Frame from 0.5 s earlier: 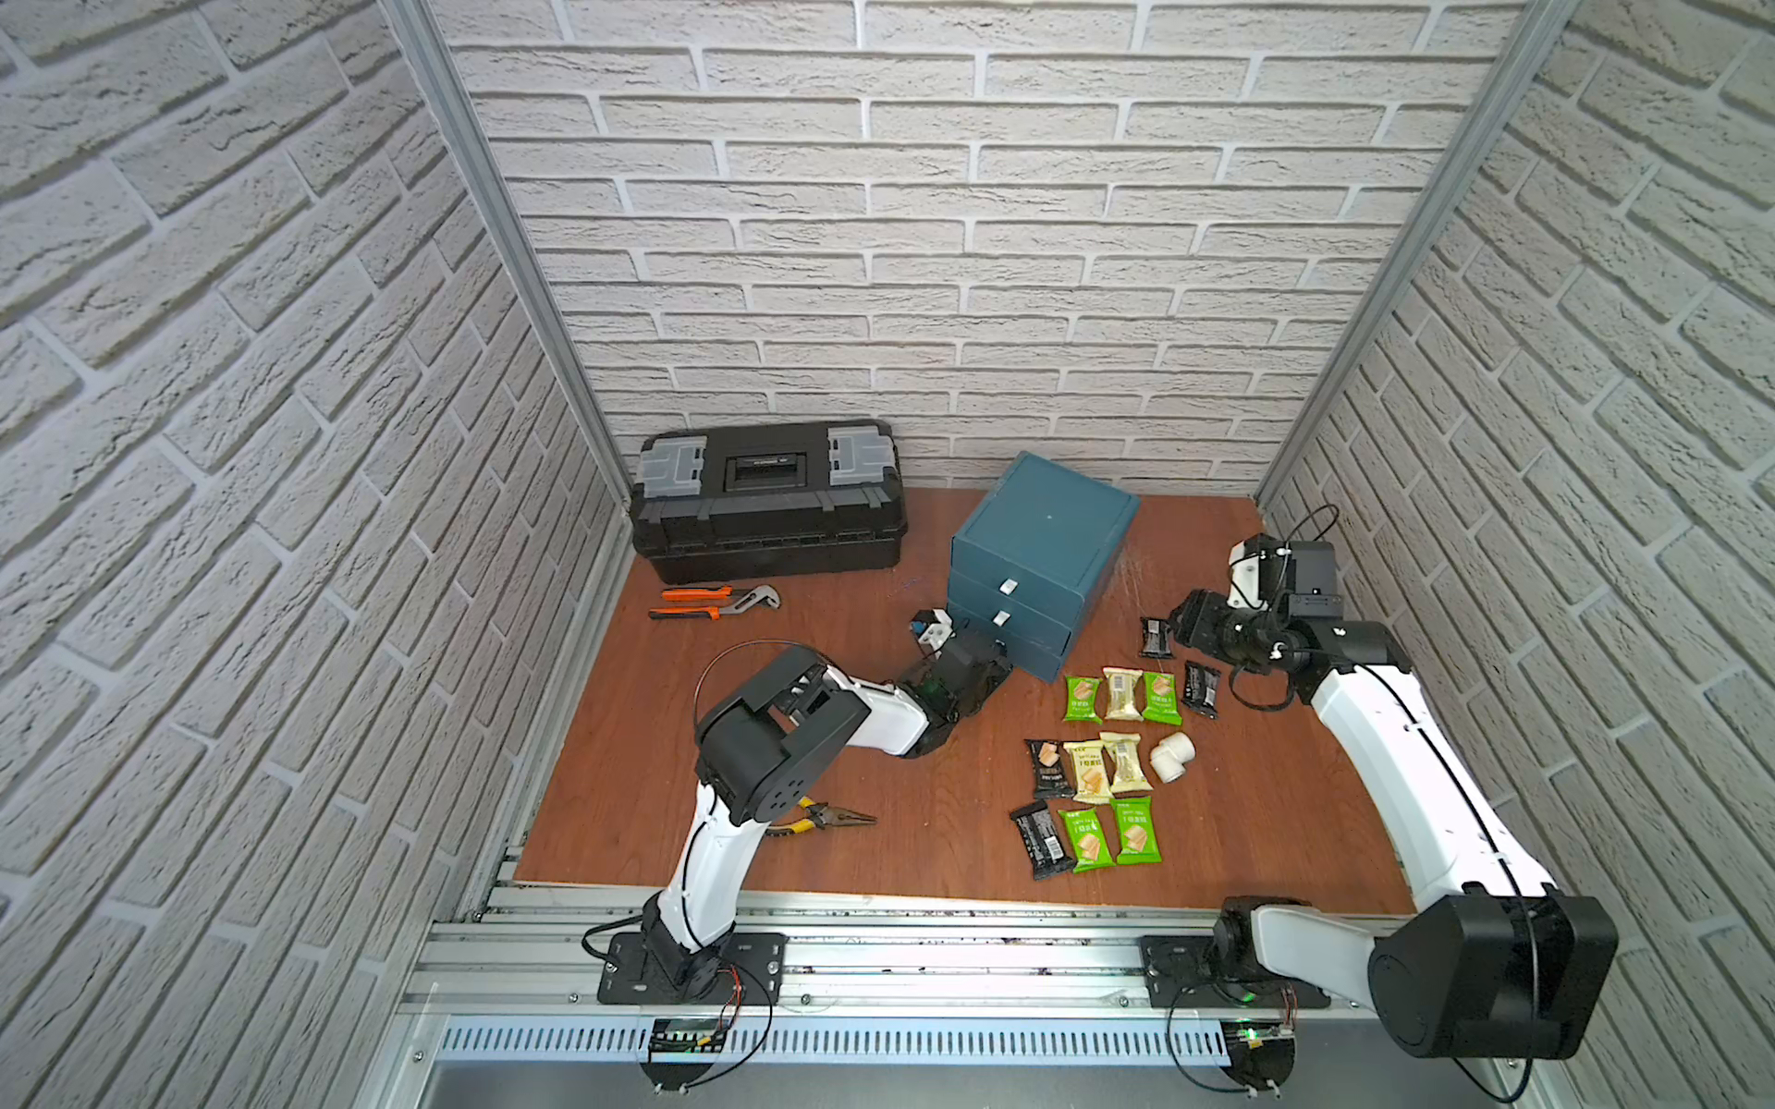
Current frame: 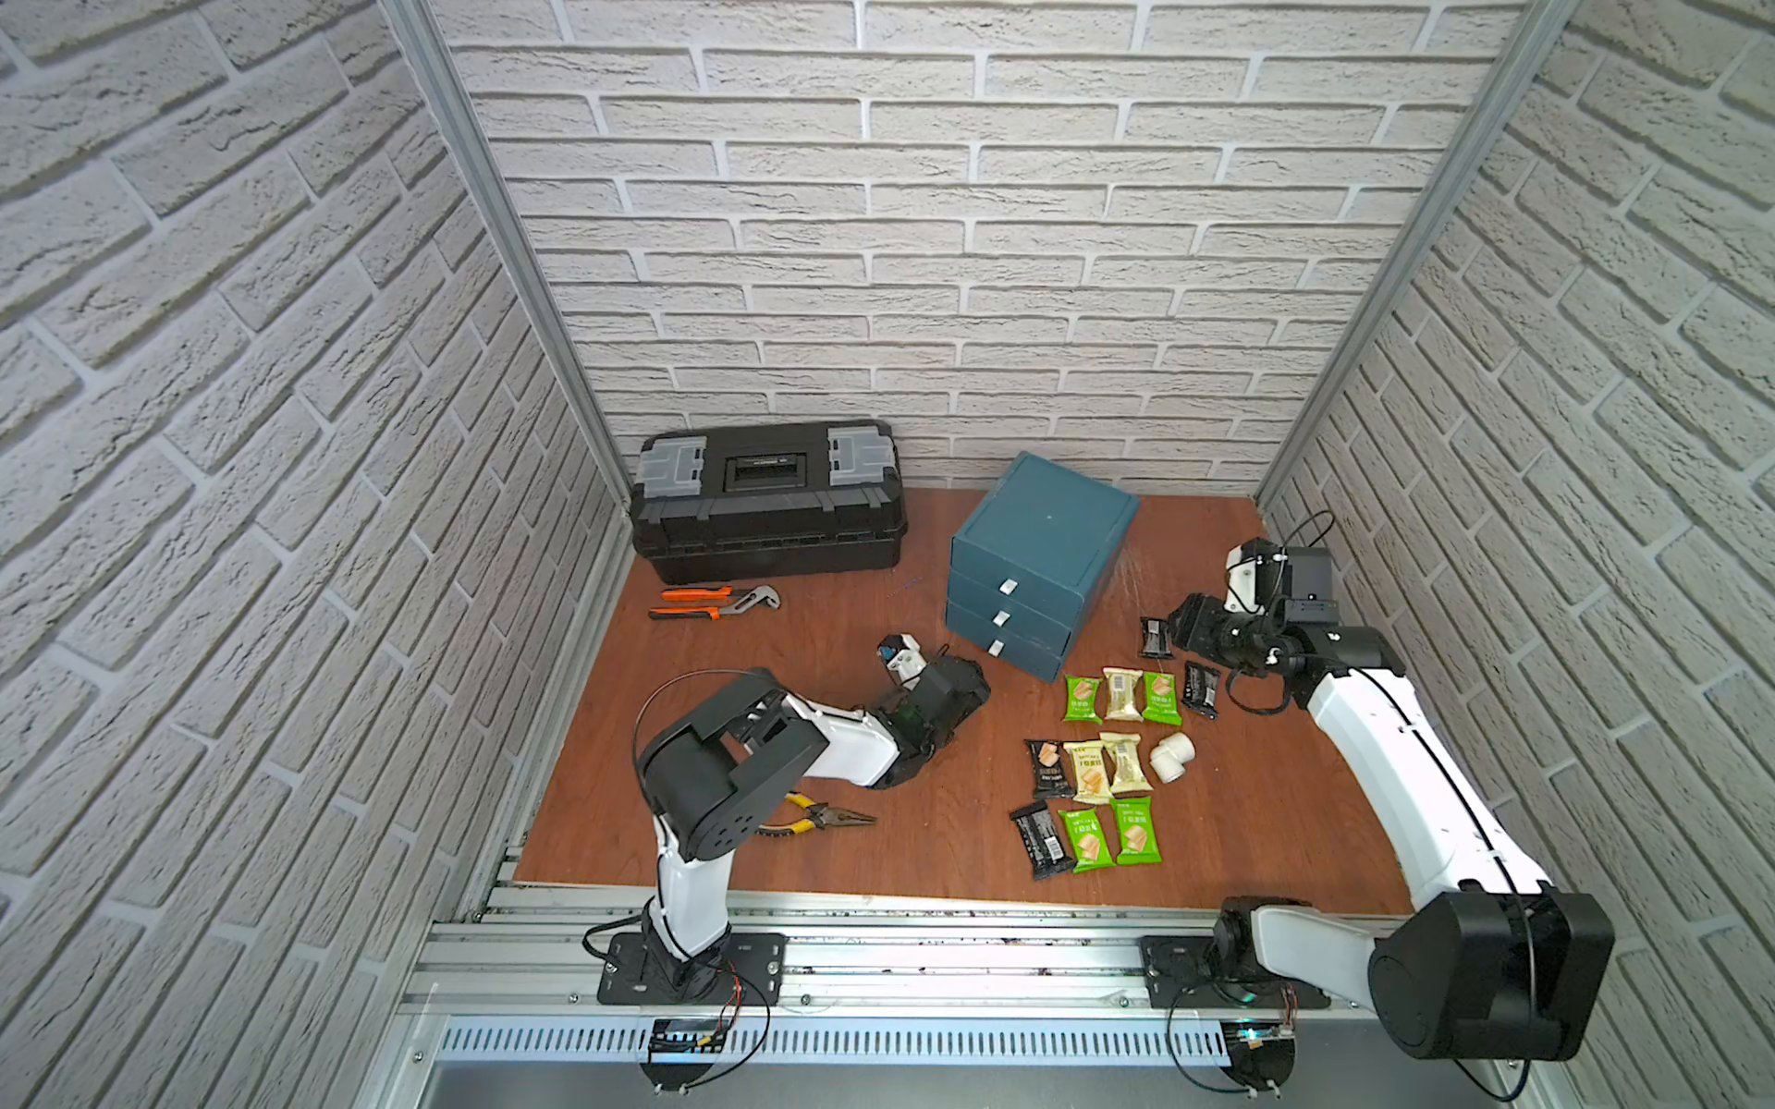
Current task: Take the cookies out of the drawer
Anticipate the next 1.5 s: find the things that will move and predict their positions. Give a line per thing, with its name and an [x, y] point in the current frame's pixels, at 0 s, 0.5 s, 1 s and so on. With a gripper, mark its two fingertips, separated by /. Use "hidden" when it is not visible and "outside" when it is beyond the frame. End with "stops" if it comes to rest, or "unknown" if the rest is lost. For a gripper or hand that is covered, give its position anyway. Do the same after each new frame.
robot's left gripper: [952, 693]/[980, 668] [803, 638]/[865, 615] [655, 665]/[729, 651] [672, 667]/[740, 665]
robot's right gripper: [1168, 621]/[1204, 636] [1170, 644]/[1212, 654] [1156, 647]/[1198, 652] [1123, 647]/[1186, 645]

